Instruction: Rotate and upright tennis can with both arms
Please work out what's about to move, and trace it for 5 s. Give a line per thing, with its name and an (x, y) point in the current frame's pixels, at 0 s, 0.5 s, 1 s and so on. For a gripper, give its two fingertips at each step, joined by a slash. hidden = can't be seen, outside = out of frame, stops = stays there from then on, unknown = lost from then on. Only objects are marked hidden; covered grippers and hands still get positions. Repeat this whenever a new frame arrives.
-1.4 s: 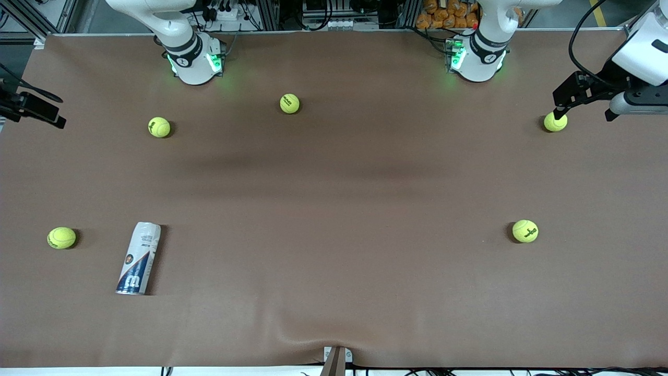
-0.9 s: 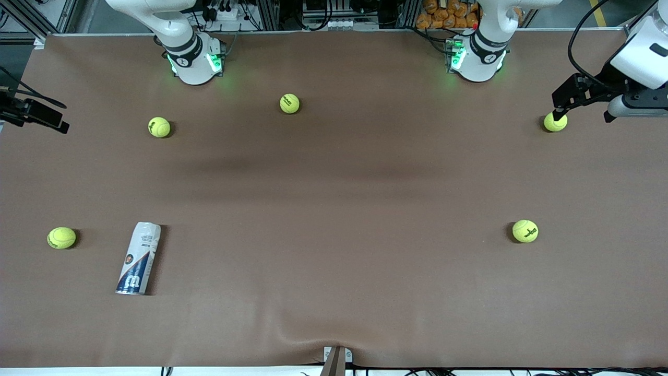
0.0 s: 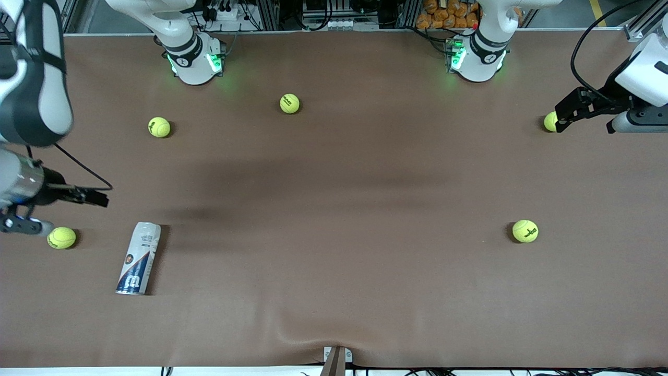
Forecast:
white and blue tennis can: (139, 258) (139, 258) (139, 258) (138, 259) (145, 263) (196, 258) (281, 235) (315, 220) stops
robot's left gripper: (559, 129)/(606, 130) (561, 130)/(608, 130) (561, 130)/(608, 130) (561, 129)/(609, 129) (560, 130)/(606, 130) (561, 136)/(607, 135) (559, 147)/(600, 144) (522, 159)/(552, 156) (462, 181)/(481, 176) (410, 208)/(425, 200) (369, 222)/(380, 211)
robot's right gripper: (69, 197)/(104, 203) (100, 233)/(132, 235) (117, 255)/(146, 254) (131, 254)/(156, 254) (126, 262)/(144, 257) (198, 260)/(213, 246) (272, 247)/(279, 228) (314, 228)/(315, 210) (313, 235)/(313, 209) (312, 233)/(313, 205) (242, 252)/(252, 221)

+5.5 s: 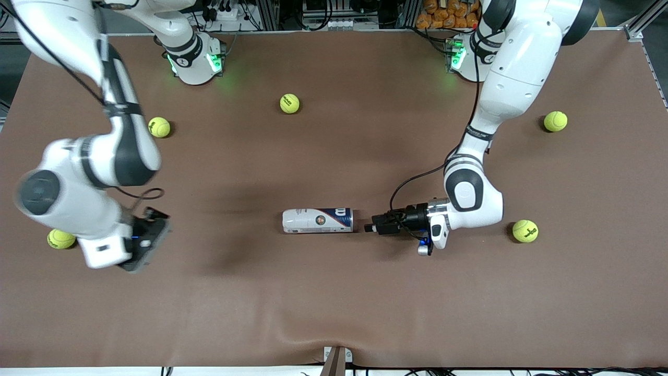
white and blue tennis can: (317, 220) (317, 220) (316, 221) (314, 221) (314, 205) (318, 193) stops
robot's left gripper: (365, 229)/(371, 220) (353, 228)/(358, 220) (339, 223)/(341, 220) (335, 224)/(335, 224) (319, 203)/(320, 203) (316, 190)/(318, 190) (316, 182)/(317, 182) (314, 179)/(319, 180) (300, 175)/(329, 181) (346, 173)/(386, 174) (472, 175)/(515, 166)
robot's right gripper: (144, 261)/(166, 231) (99, 236)/(131, 210) (51, 205)/(90, 184) (24, 156)/(67, 147) (24, 125)/(66, 125) (16, 124)/(58, 126) (13, 126)/(55, 128) (8, 128)/(51, 130) stops

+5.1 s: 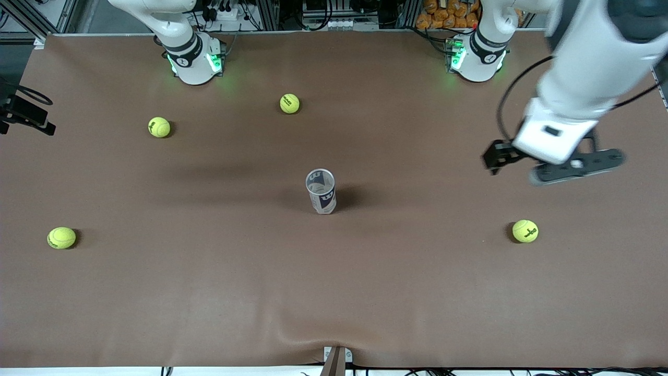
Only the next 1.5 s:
robot's left gripper: (494, 171)/(538, 161) (529, 157)/(573, 150) (537, 148)/(578, 142) (555, 133)/(599, 130)

